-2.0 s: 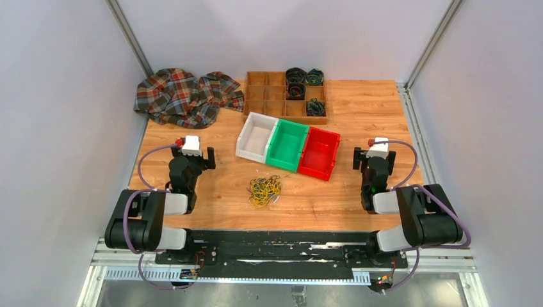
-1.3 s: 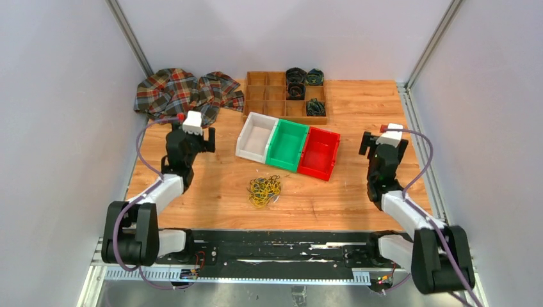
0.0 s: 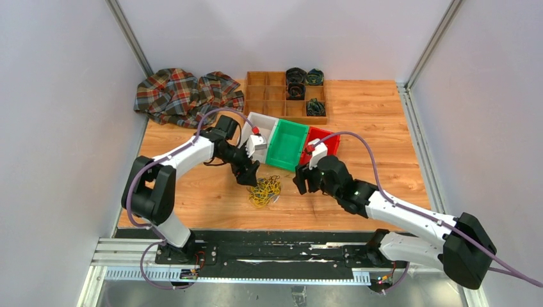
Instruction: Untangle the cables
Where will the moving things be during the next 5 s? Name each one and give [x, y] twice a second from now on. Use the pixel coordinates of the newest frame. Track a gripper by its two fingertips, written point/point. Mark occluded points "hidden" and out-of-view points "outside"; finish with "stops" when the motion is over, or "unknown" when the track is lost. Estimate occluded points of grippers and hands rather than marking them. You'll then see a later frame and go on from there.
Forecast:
tangled cable bundle: [265, 191] [265, 191] [265, 191] [265, 191] [265, 191] [265, 191] [258, 190] [251, 188] [248, 189] [260, 194] [257, 199]
thin black cable: [264, 187] [264, 187] [264, 187] [264, 187] [264, 187] [263, 187] [256, 186] [248, 184] [245, 186] [256, 189] [254, 194]
yellow cable: [265, 192] [265, 192] [265, 192] [265, 192] [265, 192] [265, 192] [258, 192] [252, 190] [250, 191] [261, 197] [259, 200]
robot's left gripper: [253, 170]/[258, 185] [258, 176]/[258, 184] [258, 180]/[258, 180] [253, 170]/[254, 181] [259, 175]/[259, 185] [259, 180]/[259, 180] [257, 172]/[257, 172] [254, 166]/[254, 166] [251, 169]/[251, 169] [249, 171]/[250, 176] [254, 175]/[254, 183]
robot's right gripper: [294, 179]/[308, 171] [292, 185]/[304, 178] [289, 182]/[307, 172] [278, 187]/[295, 174] [282, 186]/[298, 173] [283, 185]/[297, 174] [267, 185]/[282, 171] [251, 175]/[264, 161] [255, 169]/[255, 169] [257, 174]/[257, 174] [256, 180]/[256, 179]

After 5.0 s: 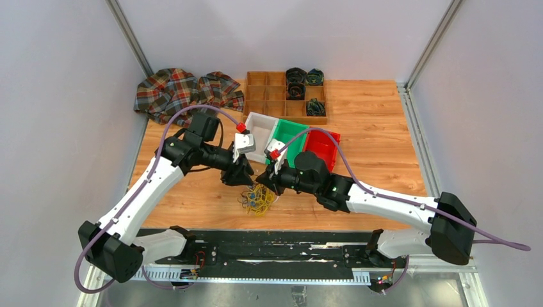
tangled cable bundle: [257, 198] [256, 202] [255, 203] [256, 194] [257, 184] [255, 187] [253, 188] [259, 195] [262, 197] stops
thin black cable: [254, 194] [253, 197] [252, 198] [253, 189] [254, 180] [252, 179] [245, 157] [234, 143] [200, 89] [194, 73] [227, 103]
yellow cable: [259, 200] [258, 204] [256, 204] [258, 195] [259, 186] [256, 189] [255, 191] [261, 199] stops
robot's left gripper: [253, 174]/[254, 183] [256, 180]/[256, 180] [255, 181]/[255, 181] [255, 174]/[255, 174] [254, 157]/[254, 157] [250, 157]/[250, 157] [239, 134]/[239, 134] [214, 95]/[214, 95] [172, 41]/[172, 41] [198, 61]/[198, 61] [224, 77]/[224, 77]
robot's right gripper: [256, 180]/[256, 179] [254, 182]/[255, 182] [254, 182]/[254, 182] [256, 178]/[257, 175] [255, 163]/[264, 154] [243, 158]/[254, 150] [251, 171]/[261, 164] [262, 181]/[273, 175] [265, 182]/[275, 175] [254, 158]/[267, 147] [239, 151]/[251, 138]

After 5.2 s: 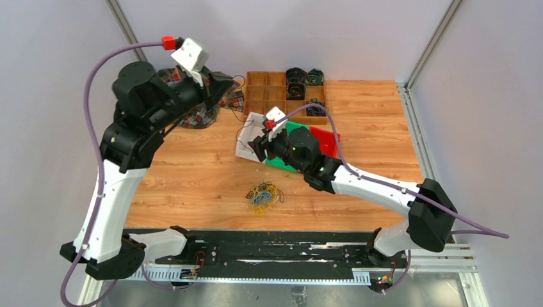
thin black cable: [242, 116] [252, 122] [253, 129] [247, 132] [242, 134] [236, 130] [234, 131] [237, 140] [241, 141] [241, 145] [242, 149]
white bin: [256, 137] [256, 137] [256, 137] [250, 141] [243, 144] stops
green bin: [288, 145] [288, 145] [288, 145] [281, 147] [275, 148] stops
red bin: [319, 153] [319, 153] [319, 153] [314, 153] [308, 153] stops
robot's left gripper: [233, 79]/[233, 79] [242, 84]/[242, 84] [245, 89]/[245, 89] [238, 88]/[238, 88] [235, 93]/[235, 93] [228, 90]/[228, 90] [227, 89]/[227, 89] [232, 104]/[232, 104] [240, 127]/[240, 127] [244, 141]/[245, 141] [237, 126]/[252, 141]
robot's right gripper: [249, 142]/[261, 130] [277, 142]/[296, 132] [303, 146]/[323, 142] [296, 149]/[309, 146] [284, 151]/[294, 148] [281, 151]/[291, 149] [282, 152]/[292, 149] [281, 153]/[292, 150] [279, 148]/[297, 143] [281, 148]/[299, 142] [278, 154]/[296, 147]

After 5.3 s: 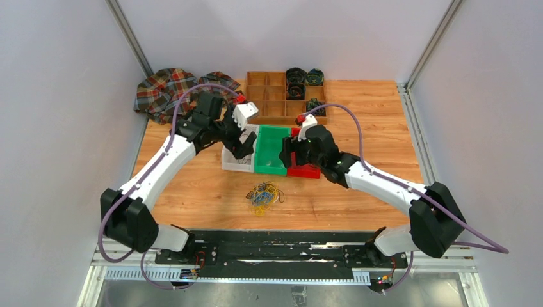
tangled cable bundle: [265, 197] [265, 197] [265, 196] [258, 190] [256, 192] [255, 190] [256, 192] [247, 189] [254, 191] [255, 189] [260, 190]
yellow cable: [265, 198] [265, 198] [266, 198] [256, 192] [255, 196] [253, 193] [254, 194] [244, 190] [252, 191] [251, 189] [257, 190]
robot's left gripper: [241, 133]/[254, 151] [249, 178]/[257, 195] [255, 188]/[256, 191] [255, 177]/[255, 177] [253, 175]/[253, 175] [256, 172]/[256, 172] [253, 165]/[253, 165] [248, 165]/[248, 165] [247, 167]/[247, 167] [236, 164]/[239, 171] [232, 157]/[241, 176]
robot's right gripper: [280, 156]/[297, 149] [286, 158]/[301, 152] [287, 168]/[304, 161] [272, 177]/[287, 167] [257, 178]/[269, 165] [255, 177]/[267, 167] [267, 184]/[276, 177] [266, 182]/[277, 173] [249, 174]/[260, 163] [255, 171]/[255, 171] [257, 169]/[257, 168]

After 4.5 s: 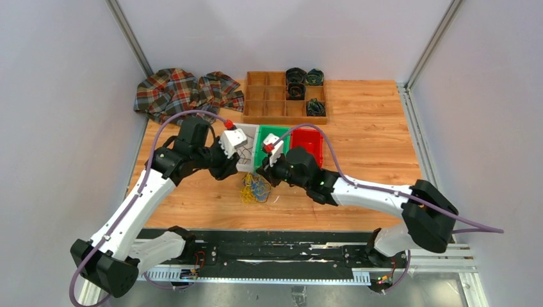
tangled cable bundle: [255, 188] [260, 190] [256, 192] [255, 192] [252, 187] [254, 175] [266, 187] [266, 190] [264, 195] [253, 194] [237, 203]
yellow cable: [251, 189] [258, 191] [254, 193] [253, 192] [248, 185] [251, 174] [251, 163] [218, 113] [207, 87] [190, 77] [200, 89]
robot's left gripper: [232, 162]/[238, 171] [234, 158]/[243, 176] [246, 163]/[249, 177] [248, 170]/[248, 170] [246, 162]/[246, 162] [244, 158]/[244, 158] [233, 138]/[233, 138] [210, 89]/[210, 89] [187, 47]/[187, 47] [175, 35]/[175, 35] [186, 52]/[186, 52]
robot's right gripper: [256, 171]/[256, 170] [256, 169]/[256, 168] [249, 170]/[249, 169] [248, 171]/[249, 170] [246, 170]/[254, 160] [244, 165]/[254, 157] [260, 184]/[268, 177] [261, 192]/[270, 185] [264, 197]/[273, 189] [257, 186]/[271, 172] [225, 179]/[237, 160]

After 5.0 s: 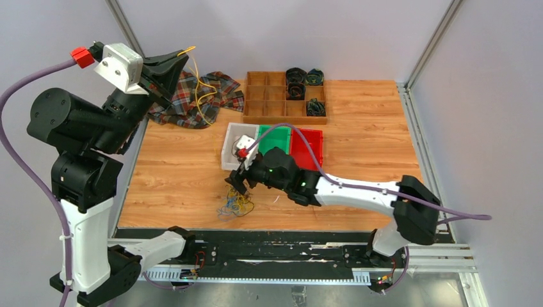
tangled cable bundle: [237, 203] [236, 202] [247, 202] [252, 201] stops
yellow cable: [200, 89] [183, 85] [138, 90] [120, 85] [169, 89] [241, 103] [274, 107] [291, 97] [300, 96] [304, 108] [302, 133]
robot's left gripper: [186, 52]/[186, 52] [160, 42]/[160, 42] outside outside [174, 44]/[174, 44] [232, 62]/[232, 62] [276, 64]/[276, 64] [286, 39]/[286, 39] [296, 60]/[296, 60] [306, 70]/[306, 70] [304, 85]/[304, 85]
robot's right gripper: [226, 179]/[238, 160] [221, 186]/[228, 174] [238, 200]/[245, 190] [241, 203]/[251, 191] [233, 180]/[245, 163] [242, 147]/[255, 136] [279, 141]/[291, 134] [296, 123]/[307, 118] [291, 140]/[305, 134] [293, 153]/[307, 148] [309, 148]/[323, 145]

